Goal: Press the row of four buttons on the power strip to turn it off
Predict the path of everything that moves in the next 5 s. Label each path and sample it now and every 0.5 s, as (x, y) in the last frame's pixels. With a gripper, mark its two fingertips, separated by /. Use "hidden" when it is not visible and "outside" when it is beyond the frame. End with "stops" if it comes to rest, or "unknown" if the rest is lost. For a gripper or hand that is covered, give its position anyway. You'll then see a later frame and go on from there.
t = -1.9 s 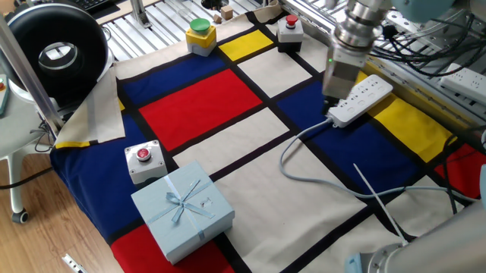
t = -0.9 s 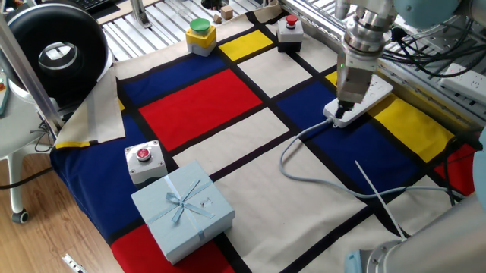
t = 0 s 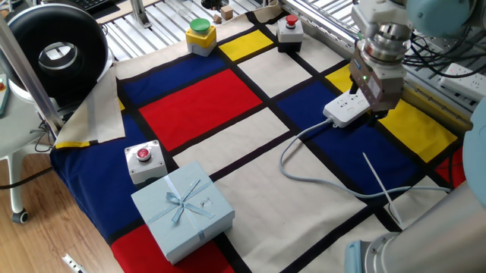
gripper: (360, 112)/(357, 106) (355, 119)/(352, 112) (355, 125)/(351, 119) (360, 126)/(356, 120) (365, 127)/(360, 121) stops

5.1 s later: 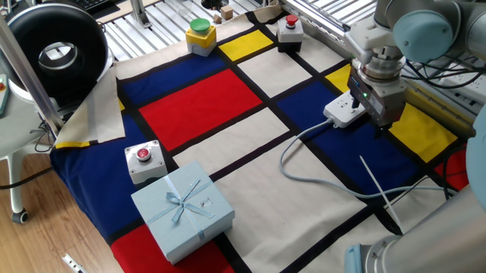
gripper: (365, 125)/(361, 119) (369, 116)/(365, 110) (372, 114)/(367, 108) (370, 117)/(366, 111) stops

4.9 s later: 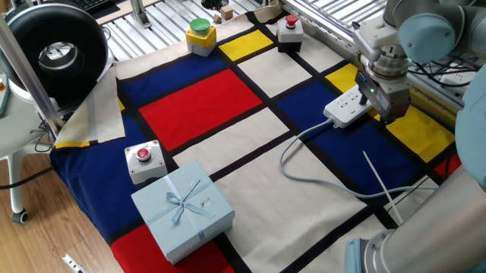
gripper: (371, 119)/(367, 113) (371, 119)/(367, 113) (371, 113)/(368, 107) (374, 108)/(370, 102) (378, 111)/(371, 99) (376, 113)/(370, 100) (375, 111)/(369, 99) (377, 110)/(370, 98) (381, 111)/(374, 99) stops

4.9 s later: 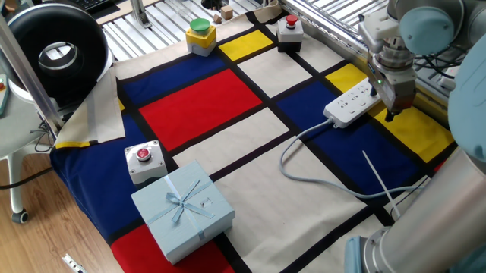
gripper: (382, 113)/(375, 101) (383, 114)/(375, 102) (383, 115)/(376, 103) (381, 107)/(377, 101) (380, 102)/(377, 96) (384, 99)/(381, 93) (389, 101)/(386, 95) stops

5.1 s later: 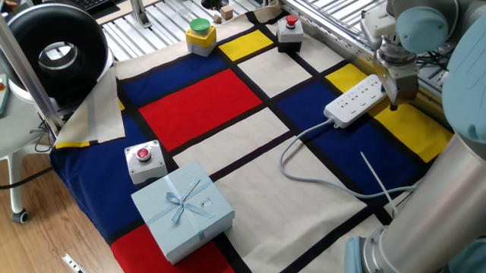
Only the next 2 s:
gripper: (388, 102)/(386, 96) (380, 100)/(378, 94) (341, 94)/(342, 93) (319, 52)/(321, 51) (309, 39)/(311, 38)

